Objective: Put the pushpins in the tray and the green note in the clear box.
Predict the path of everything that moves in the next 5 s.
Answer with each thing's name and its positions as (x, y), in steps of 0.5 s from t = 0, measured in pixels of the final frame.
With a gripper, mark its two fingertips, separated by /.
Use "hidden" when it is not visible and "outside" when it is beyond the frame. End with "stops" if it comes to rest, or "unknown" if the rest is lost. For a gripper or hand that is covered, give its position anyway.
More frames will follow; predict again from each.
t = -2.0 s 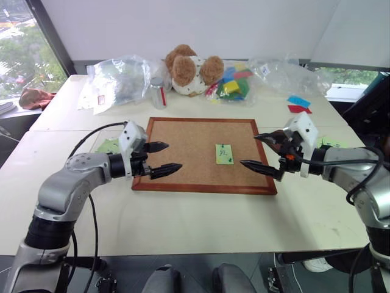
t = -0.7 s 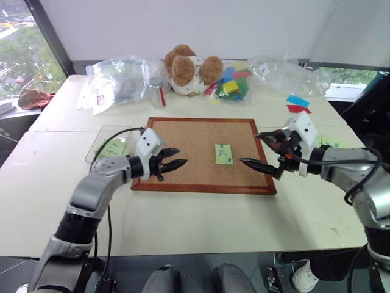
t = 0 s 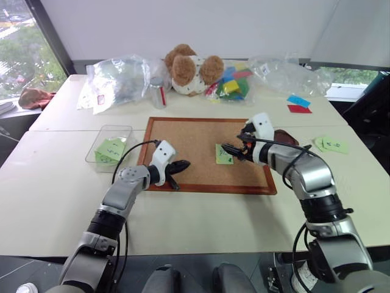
green pushpin: (222, 146) (220, 146) (222, 144) (231, 129) (269, 129) (279, 137) (283, 138) (284, 139) (285, 139) (285, 139) hidden
green pushpin: (230, 160) (228, 159) (227, 159) (227, 159) (227, 159) (227, 159) (227, 159) (227, 159) (228, 159) (232, 154) (252, 126)
right gripper: (221, 145)/(236, 136) (217, 146)/(224, 142) (218, 143)/(221, 142) (229, 128)/(231, 127) (265, 130)/(268, 128) (271, 135)/(278, 133) (267, 134)/(281, 132) (247, 139)/(265, 133) (225, 157)/(237, 150) (229, 154)/(231, 152) (249, 126)/(251, 124)

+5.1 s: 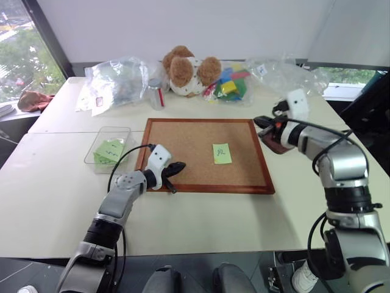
green pushpin: (256, 120) (271, 135) (275, 141) (274, 141) (275, 141) (274, 141) (274, 141) (275, 141) hidden (277, 140) (277, 140)
yellow pushpin: (216, 160) (216, 160) (216, 160) (216, 160) (216, 160) (216, 160) (217, 152) (219, 144) (219, 149) (211, 155) (212, 150)
green note: (222, 154) (221, 154) (221, 154) (221, 154) (222, 154) (221, 154) (223, 145) (225, 136) (224, 138) (215, 144) (210, 144)
left gripper: (185, 163)/(186, 164) (184, 163)/(186, 165) (184, 164)/(185, 165) (185, 164)/(186, 165) (185, 164)/(186, 165) (184, 164)/(185, 165) (184, 164)/(186, 165) (188, 155)/(188, 157) (206, 124)/(203, 129) (225, 133)/(220, 139) (220, 141)/(218, 143)
right gripper: (253, 120)/(255, 118) (269, 136)/(272, 134) (268, 138)/(277, 134) (256, 133)/(277, 124) (211, 161)/(228, 148) (206, 165)/(220, 154) (213, 154)/(218, 150) (217, 146)/(219, 144) (216, 151)/(218, 148) (209, 157)/(210, 154) (209, 151)/(211, 148)

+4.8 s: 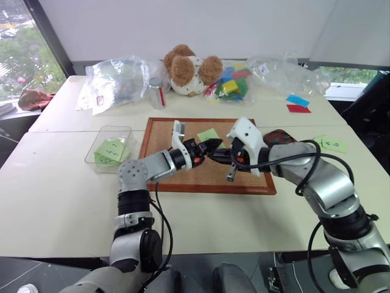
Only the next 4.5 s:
yellow pushpin: (210, 154) (215, 143) (258, 123) (279, 138) (283, 142) hidden (203, 205) stops
green note: (212, 142) (206, 147) (201, 145) (200, 142) (199, 144) (197, 142) (166, 124) (126, 118) (113, 140) (108, 149)
left gripper: (223, 140)/(221, 142) (215, 141)/(213, 143) (210, 139)/(209, 140) (209, 136)/(207, 138) (208, 136)/(207, 139) (206, 134)/(205, 137) (174, 116)/(172, 119) (134, 106)/(133, 109) (120, 119)/(118, 124) (115, 124)/(113, 129)
right gripper: (207, 156)/(209, 153) (213, 144)/(214, 141) (256, 123)/(258, 121) (277, 138)/(279, 136) (273, 140)/(286, 138) (255, 132)/(268, 123) (235, 149)/(243, 131) (224, 162)/(228, 139) (217, 167)/(221, 143) (215, 168)/(219, 144)

